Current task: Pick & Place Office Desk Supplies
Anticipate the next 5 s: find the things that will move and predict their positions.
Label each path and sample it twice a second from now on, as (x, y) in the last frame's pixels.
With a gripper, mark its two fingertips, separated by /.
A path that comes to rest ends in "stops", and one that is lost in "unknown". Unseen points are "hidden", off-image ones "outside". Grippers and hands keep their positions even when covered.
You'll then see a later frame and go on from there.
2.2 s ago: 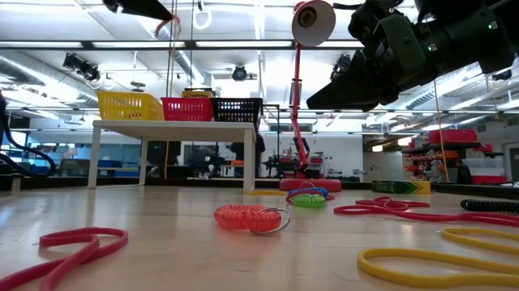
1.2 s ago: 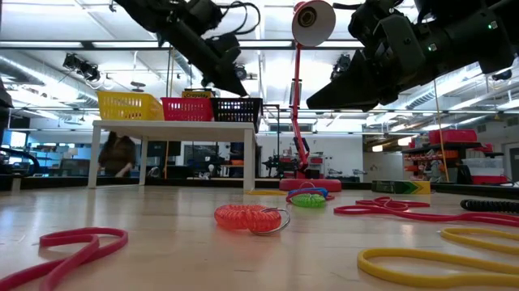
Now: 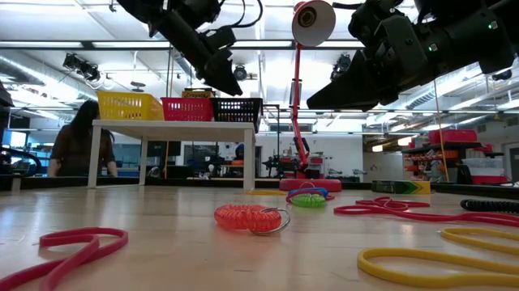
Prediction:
green coil keychain: (308, 200) (308, 200) (308, 200) (308, 200) (308, 200) (310, 200) (315, 200) (319, 161) (285, 124) (272, 114) (266, 109)
robot's left gripper: (235, 93)/(242, 93) (226, 100)/(223, 101) (207, 66)/(207, 66) (190, 68)/(190, 68) (190, 71)/(190, 71) (190, 73)/(190, 73) (190, 75)/(190, 74) (202, 94)/(200, 90) (244, 111)/(241, 100) (263, 118)/(264, 110) (264, 113)/(264, 112)
robot's right gripper: (309, 104)/(309, 104) (321, 127)/(320, 127) (321, 127)/(321, 127) (342, 138)/(344, 140) (327, 183)/(334, 186) (305, 200)/(314, 202) (325, 197)/(326, 197) (320, 145)/(320, 144) (288, 109)/(290, 108) (277, 97)/(279, 97) (270, 90)/(272, 90)

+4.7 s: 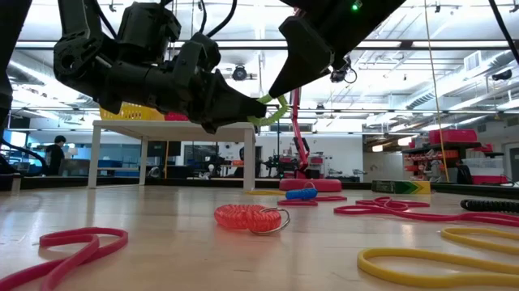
green coil keychain: (267, 110) (263, 108) (236, 91) (166, 46) (144, 72) hidden hidden hidden hidden hidden hidden
red rubber band: (392, 204) (392, 204) (392, 204) (392, 204) (392, 204) (392, 204) (392, 204) (392, 204) (393, 204) (395, 205) (367, 134)
robot's left gripper: (264, 111)/(264, 108) (263, 116)/(263, 116) (237, 93)/(237, 93) (160, 38)/(161, 38) (139, 79)/(140, 79) (134, 90)/(140, 92) (174, 68)/(175, 67) (176, 51)/(175, 50) (172, 70)/(171, 69) stops
robot's right gripper: (273, 93)/(274, 93) (272, 83)/(279, 82) (315, 98)/(321, 94) (325, 125)/(327, 124) (323, 123)/(324, 123) (323, 123)/(324, 123) (321, 124)/(322, 124) (322, 151)/(323, 151) (380, 186)/(383, 185) (376, 203)/(376, 203) (344, 129)/(345, 129)

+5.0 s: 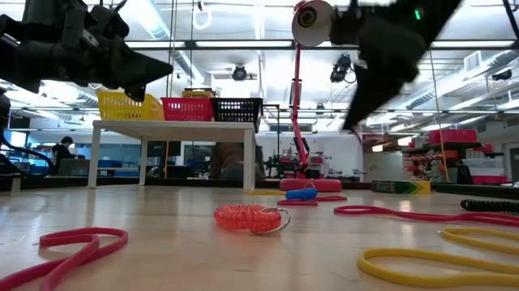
red rubber band: (367, 134) (299, 74) (258, 67) (247, 93) (242, 99) hidden hidden hidden hidden hidden hidden
red rubber band: (311, 200) (311, 200) (311, 200) (311, 200) (311, 200) (311, 200) (311, 200) (311, 200) (311, 200) (313, 200) (325, 195)
robot's left gripper: (172, 69)/(172, 68) (177, 72)/(177, 71) (177, 72)/(177, 71) (177, 72)/(177, 71) (177, 73)/(177, 72) (176, 79)/(176, 79) (175, 91)/(174, 90) (182, 105)/(182, 105) (186, 112)/(186, 112) (186, 111)/(186, 111) (187, 97)/(187, 97)
robot's right gripper: (344, 129)/(345, 129) (268, 39)/(268, 39) (251, 51)/(251, 51) (242, 87)/(242, 87) (237, 84)/(244, 86) (244, 68)/(245, 68) (275, 89)/(275, 89) (337, 168)/(337, 168) (326, 199)/(317, 191) (335, 209)/(331, 208) (346, 187)/(345, 187)

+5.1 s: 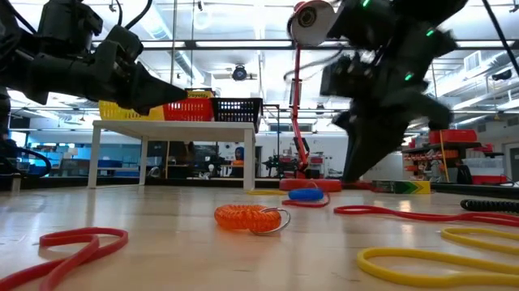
red rubber band: (328, 193) (295, 148) (262, 102) (242, 75) hidden hidden hidden hidden hidden hidden hidden
robot's left gripper: (187, 95)/(186, 94) (185, 99)/(185, 98) (183, 94)/(183, 94) (182, 92)/(182, 92) (182, 89)/(182, 89) (182, 91)/(182, 90) (180, 90)/(180, 89) (169, 90)/(169, 90) (53, 133)/(39, 131) outside outside
robot's right gripper: (348, 181)/(347, 181) (333, 159)/(333, 159) (253, 87)/(253, 87) (241, 70)/(241, 70) (234, 86)/(237, 86) (239, 66)/(244, 67) (278, 83)/(278, 83) (308, 93)/(309, 94) (311, 84)/(311, 84) (312, 85)/(312, 85) (314, 89)/(314, 89)

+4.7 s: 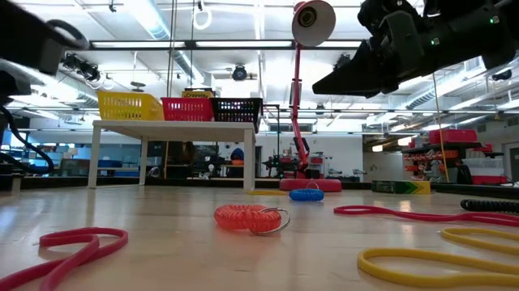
red rubber band: hidden hidden hidden hidden (238, 75) (243, 93) hidden hidden hidden hidden hidden
robot's left gripper: outside outside outside (168, 66)/(168, 66) (237, 63)/(237, 63) (247, 96)/(249, 96) (243, 81)/(248, 78) (235, 67)/(240, 61) (241, 79)/(245, 75) (212, 55)/(212, 55) (194, 68)/(194, 68)
robot's right gripper: (314, 89)/(314, 89) (314, 89)/(314, 89) (314, 89)/(314, 89) (314, 88)/(314, 89) (315, 90)/(315, 91) (315, 90)/(315, 91) (315, 91)/(315, 91) (314, 89)/(314, 90) (315, 90)/(315, 91) (310, 103)/(310, 103) (310, 112)/(310, 113)

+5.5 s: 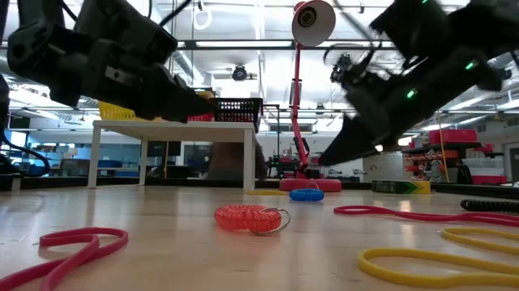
blue coil keychain: (307, 195) (309, 195) (292, 153) (278, 129) (264, 126) (225, 100) (165, 52) (140, 41) (163, 55) (165, 57) (147, 77)
robot's left gripper: (214, 107)/(214, 106) (221, 117)/(220, 117) (228, 126)/(227, 121) (269, 132)/(275, 118) (266, 121)/(266, 120) (228, 85)/(229, 84) (152, 20)/(153, 20) (134, 32)/(136, 33) (157, 43)/(158, 44) (171, 36)/(171, 36) (146, 83)/(147, 83)
robot's right gripper: (319, 163)/(323, 164) (310, 187)/(311, 187) (288, 133)/(288, 133) (284, 113)/(284, 113) (278, 109)/(279, 108) (313, 92)/(321, 83) (303, 105)/(303, 104) (301, 110)/(302, 109) stops

